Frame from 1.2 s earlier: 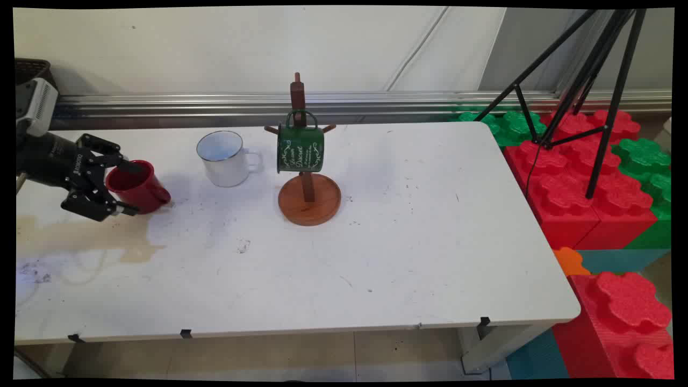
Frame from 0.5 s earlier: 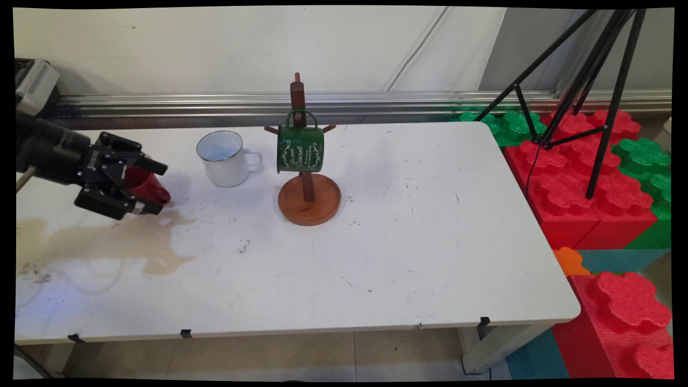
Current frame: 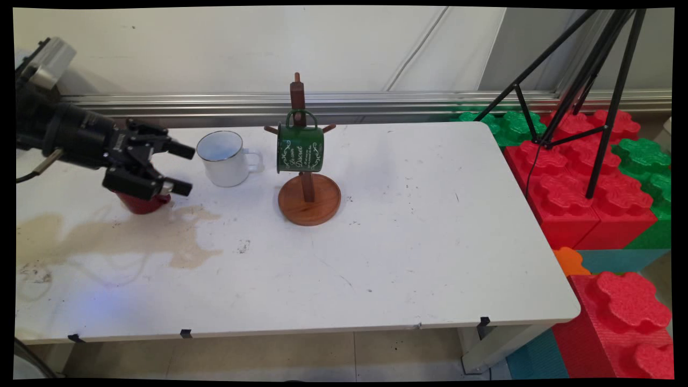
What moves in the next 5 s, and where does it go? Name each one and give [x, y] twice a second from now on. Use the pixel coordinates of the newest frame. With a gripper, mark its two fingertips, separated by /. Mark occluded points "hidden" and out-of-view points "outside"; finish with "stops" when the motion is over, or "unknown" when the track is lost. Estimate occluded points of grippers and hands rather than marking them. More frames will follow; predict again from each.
black robot gripper: [193, 154]/[190, 189] [220, 147]/[219, 182] [246, 141]/[247, 174] [267, 142]/[271, 173] [281, 143]/[284, 172] [285, 147]/[288, 168] [289, 151]/[292, 163] [293, 155]/[295, 159] [291, 155]/[293, 159] stops

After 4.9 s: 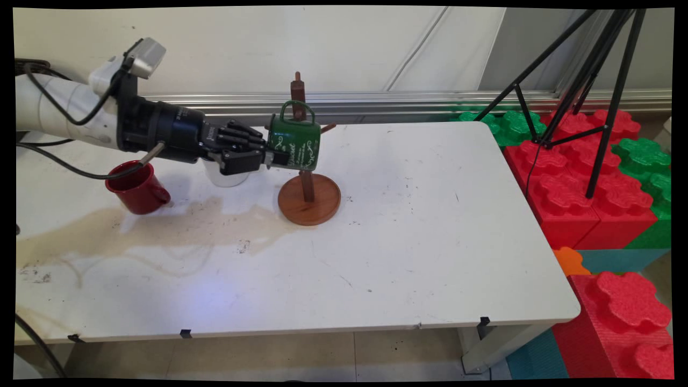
green mug with white lettering: [294, 144] [282, 154] [261, 169] [232, 182] [207, 193] [189, 203] [185, 210] [182, 216] stops
black robot gripper: [287, 155]/[289, 159] [274, 167]/[274, 172] [251, 183]/[251, 188] [221, 196]/[220, 200] [195, 207]/[193, 211] [177, 216]/[175, 220] [173, 222]/[171, 226] [171, 226]/[169, 232] [169, 220]/[169, 235] [168, 215]/[169, 238] [167, 211]/[169, 241]

